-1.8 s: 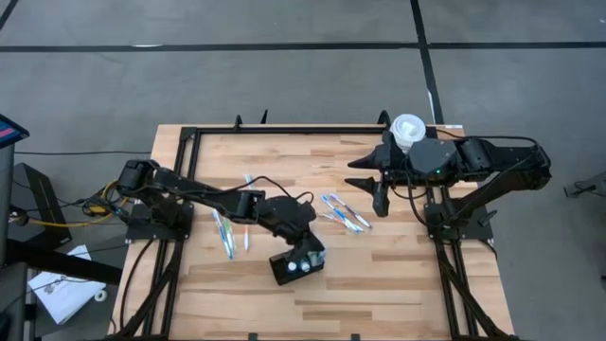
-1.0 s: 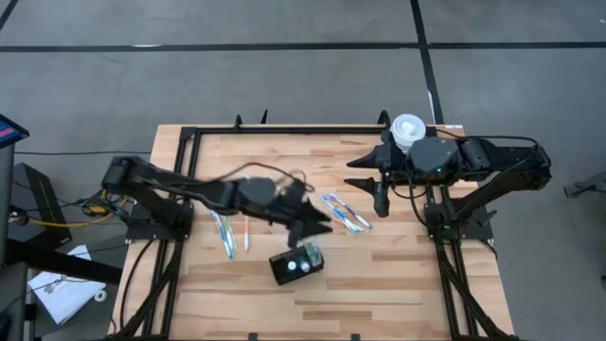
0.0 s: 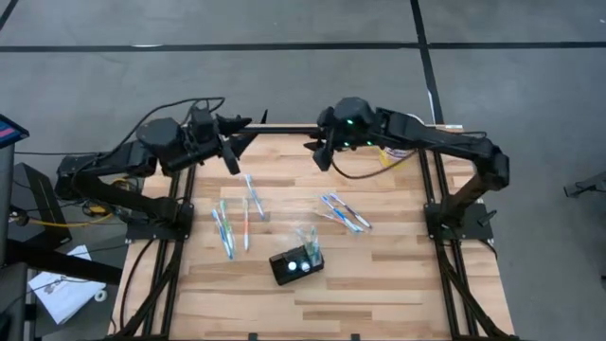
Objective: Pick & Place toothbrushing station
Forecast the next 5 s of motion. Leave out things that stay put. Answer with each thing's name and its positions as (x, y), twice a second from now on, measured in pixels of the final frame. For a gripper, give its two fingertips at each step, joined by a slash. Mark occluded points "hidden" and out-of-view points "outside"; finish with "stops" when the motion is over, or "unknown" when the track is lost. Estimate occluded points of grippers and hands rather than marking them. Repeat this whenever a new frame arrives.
blue and white toothbrush: (342, 213) (342, 213) (342, 213) (342, 213) (342, 213) (343, 214) (337, 213) (306, 184) (304, 181) (308, 203) (311, 230)
robot's left gripper: (251, 120)/(258, 130) (260, 142)/(265, 152) (261, 148)/(266, 156) (260, 145)/(265, 152) (260, 146)/(265, 153) (261, 146)/(265, 154) (261, 146)/(265, 154) (260, 144)/(265, 152) (265, 149)/(269, 156) (280, 159)/(284, 166) (281, 159)/(285, 166)
robot's right gripper: (304, 146)/(309, 138) (312, 174)/(318, 168) (317, 198)/(323, 192) (314, 191)/(320, 185) (315, 198)/(320, 192) (315, 198)/(320, 193) (305, 190)/(305, 190) (288, 156)/(288, 156) (301, 150)/(301, 150) (314, 165)/(314, 165) (312, 205)/(312, 205)

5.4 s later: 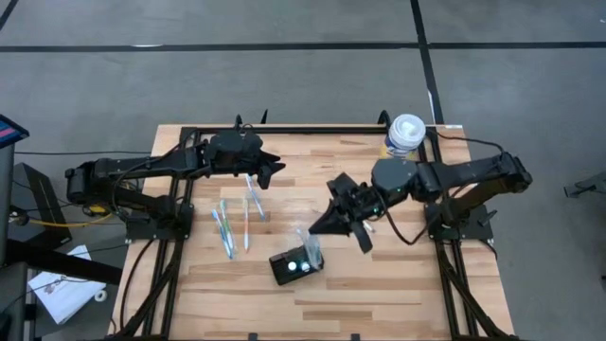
blue and white toothbrush: (313, 251) (307, 248) (301, 254) (306, 252) (311, 250) stops
robot's right gripper: (309, 231)/(309, 231) (300, 230)/(300, 230) (293, 236)/(293, 236) (300, 230)/(300, 230) (303, 231)/(303, 231) (300, 235)/(300, 235) (300, 234)/(300, 234) (301, 234)/(301, 234) (304, 239)/(304, 239) (316, 245)/(316, 245) (311, 253)/(313, 251)

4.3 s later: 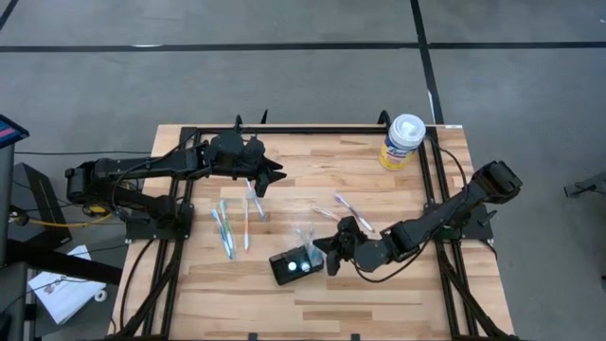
robot's left gripper: (283, 167)/(286, 175) (283, 168)/(286, 174) (282, 165)/(287, 174) (283, 166)/(287, 175) (277, 165)/(283, 174) (276, 149)/(284, 155) (261, 127)/(270, 132) (253, 130)/(261, 134) stops
robot's right gripper: (313, 242)/(313, 242) (316, 246)/(316, 246) (307, 255)/(310, 247) (320, 212)/(321, 201) (333, 149)/(342, 139) (341, 115)/(351, 107) (302, 118)/(310, 110) (306, 97)/(314, 89) (314, 100)/(321, 91) (318, 100)/(324, 92) (315, 104)/(321, 96)

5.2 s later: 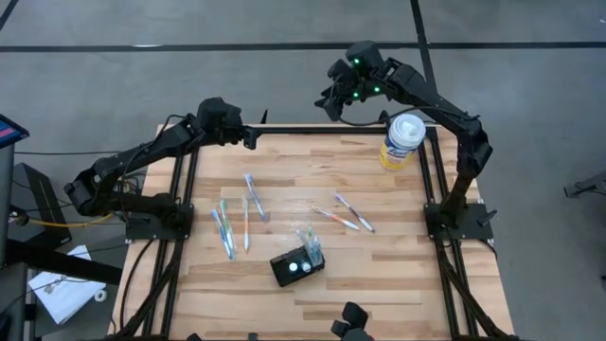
robot's left gripper: (254, 129)/(262, 132) (254, 129)/(263, 132) (254, 129)/(263, 133) (255, 130)/(263, 134) (255, 130)/(263, 133) (255, 130)/(263, 133) (255, 130)/(263, 134) (256, 131)/(264, 135) (231, 167)/(242, 170) (228, 194)/(239, 193) (225, 203)/(237, 202)

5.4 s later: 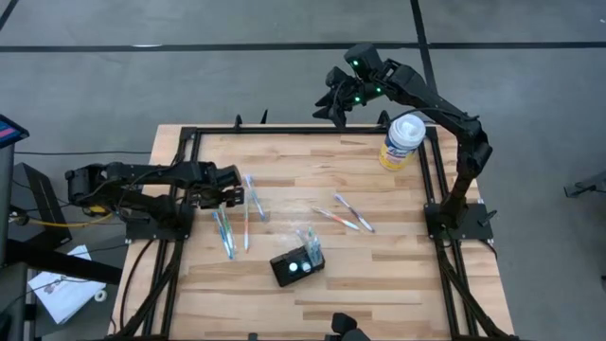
green and white toothbrush: (228, 225) (238, 214) (248, 202) (261, 189) (283, 177) (296, 188) (309, 200) (316, 226) (320, 239) stops
robot's left gripper: (218, 207)/(231, 206) (224, 206)/(231, 205) (241, 194)/(241, 194) (260, 151)/(260, 152) (288, 149)/(288, 149) (307, 160)/(307, 161) (314, 188)/(314, 189) (323, 209)/(323, 210) (331, 226)/(331, 227) (328, 223)/(328, 223) (323, 224)/(323, 224)
robot's right gripper: (313, 116)/(316, 107) (313, 117)/(316, 107) (313, 116)/(316, 108) (313, 116)/(316, 107) (314, 114)/(316, 105) (320, 105)/(324, 97) (319, 107)/(323, 98) (315, 116)/(318, 106) stops

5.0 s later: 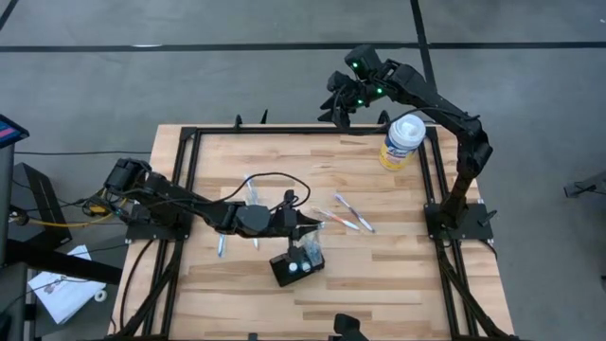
robot's left gripper: (323, 224)/(323, 224) (316, 227)/(316, 228) (318, 235)/(318, 235) (318, 235)/(318, 237) (319, 224)/(320, 240) (327, 224)/(327, 238) (298, 151)/(304, 165) (251, 126)/(258, 136) (245, 119)/(252, 128) (251, 121)/(259, 129) (250, 117)/(258, 122)
robot's right gripper: (318, 119)/(321, 109) (316, 120)/(318, 110) (312, 121)/(314, 110) (312, 121)/(314, 110) (312, 121)/(314, 110) (312, 122)/(314, 111) (302, 110)/(305, 100) (295, 119)/(299, 109) (301, 129)/(308, 121) (290, 139)/(296, 132) (290, 121)/(295, 113)

